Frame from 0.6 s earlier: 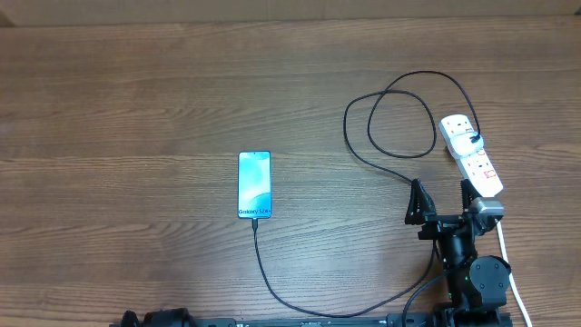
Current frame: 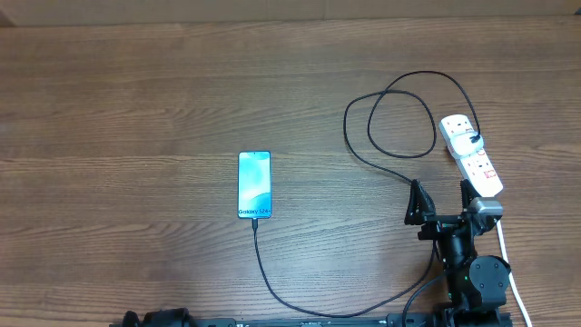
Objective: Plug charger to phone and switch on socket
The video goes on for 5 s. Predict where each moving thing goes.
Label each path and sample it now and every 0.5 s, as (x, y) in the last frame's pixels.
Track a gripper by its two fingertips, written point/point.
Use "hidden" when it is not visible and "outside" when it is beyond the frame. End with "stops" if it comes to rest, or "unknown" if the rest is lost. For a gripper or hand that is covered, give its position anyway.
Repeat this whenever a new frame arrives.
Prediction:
robot's left gripper: outside/(129, 315) outside (73, 320)/(128, 293) (128, 227)/(178, 216) (163, 189)/(207, 191) (160, 191)/(205, 191) (156, 190)/(204, 192) (155, 190)/(204, 192) (150, 191)/(199, 192) stops

